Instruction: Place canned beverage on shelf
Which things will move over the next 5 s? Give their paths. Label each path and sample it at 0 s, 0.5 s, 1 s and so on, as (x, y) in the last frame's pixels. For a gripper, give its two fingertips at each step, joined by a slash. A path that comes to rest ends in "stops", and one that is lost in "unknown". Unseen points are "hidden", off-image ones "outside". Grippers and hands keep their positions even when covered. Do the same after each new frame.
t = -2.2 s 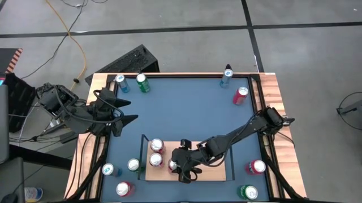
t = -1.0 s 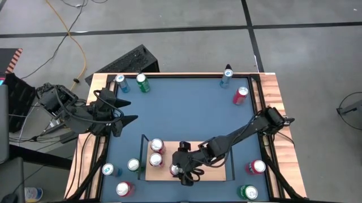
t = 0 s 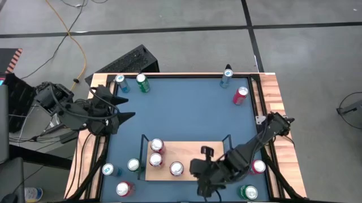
red soda can: (176, 169) (176, 169) (176, 169) (172, 169) (167, 169) (162, 169) stops
robot's left gripper: (130, 100)/(136, 113) (130, 100)/(135, 114) (129, 100)/(135, 114) (129, 100)/(135, 114) (129, 100)/(135, 114) (129, 100)/(135, 114) (124, 110)/(130, 123) (124, 144)/(127, 150) (126, 154)/(126, 154) (133, 161)/(133, 161) (138, 163)/(138, 163)
robot's right gripper: (192, 172)/(193, 171) (188, 170)/(188, 170) (184, 168)/(184, 168) (174, 173)/(174, 173) (172, 176)/(172, 176) (166, 174)/(166, 174) (168, 174)/(168, 174) (169, 160)/(169, 160) (170, 158)/(170, 158) stops

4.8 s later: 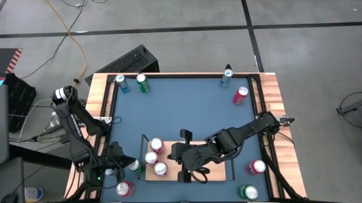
robot's left gripper: (136, 162)/(136, 162) (141, 162)/(141, 162) (144, 160)/(144, 160) (145, 162)/(145, 162) (145, 165)/(145, 165) (147, 164)/(147, 164) (146, 164)/(146, 164) (148, 161)/(148, 161) stops
robot's right gripper: (168, 157)/(168, 157) (167, 157)/(167, 157) (167, 159)/(167, 159) (169, 164)/(169, 164) (172, 164)/(172, 164) (170, 171)/(170, 171) (169, 171)/(169, 171) (167, 171)/(167, 171) (167, 168)/(167, 168) (163, 168)/(163, 168) (161, 168)/(161, 168)

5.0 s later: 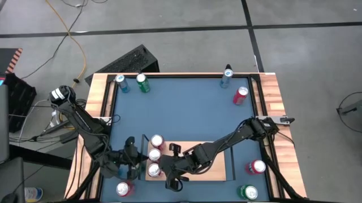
robot's left gripper: (149, 159)/(149, 159) (149, 159)/(149, 159) (150, 162)/(150, 162) (149, 159)/(149, 159) (149, 156)/(149, 156) (148, 156)/(148, 156) (138, 145)/(138, 145) (135, 131)/(136, 136) (128, 96)/(132, 103) (136, 79)/(142, 85) (137, 68)/(142, 71)
robot's right gripper: (161, 168)/(161, 168) (163, 161)/(163, 161) (163, 159)/(163, 159) (169, 148)/(169, 148) (167, 141)/(167, 141) (167, 141)/(167, 141) (174, 137)/(174, 137) (196, 125)/(197, 121) (205, 114)/(207, 105) (205, 98)/(206, 89) (204, 82)/(206, 75)

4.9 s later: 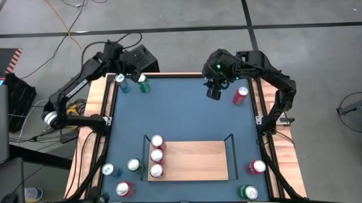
robot's left gripper: (136, 66)/(141, 71) (136, 69)/(143, 73) (140, 72)/(146, 76) (146, 74)/(150, 80) (140, 75)/(146, 82) (139, 79)/(147, 86) (141, 73)/(149, 79) (141, 76)/(149, 82) (137, 74)/(146, 80) stops
robot's right gripper: (204, 84)/(206, 76) (205, 81)/(207, 73) (204, 81)/(207, 74) (203, 81)/(206, 73) (202, 79)/(205, 72) (203, 75)/(206, 67) (206, 69)/(209, 62) stops

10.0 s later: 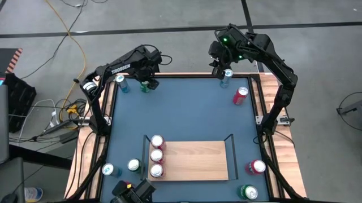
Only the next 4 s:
green soda can: (145, 84) (145, 84) (146, 87) (151, 88) hidden hidden hidden hidden (179, 141)
robot's left gripper: (139, 80)/(149, 86) (140, 80)/(148, 85) (141, 85)/(149, 88) (150, 86)/(159, 88) (161, 100)/(172, 100) (174, 123)/(185, 121) (176, 126)/(186, 123) (177, 135)/(188, 133) (172, 141)/(184, 138)
robot's right gripper: (209, 64)/(212, 57) (209, 64)/(212, 57) (209, 64)/(211, 57) (209, 63)/(211, 56) (216, 55)/(220, 49) (226, 50)/(231, 45) (224, 53)/(229, 48) stops

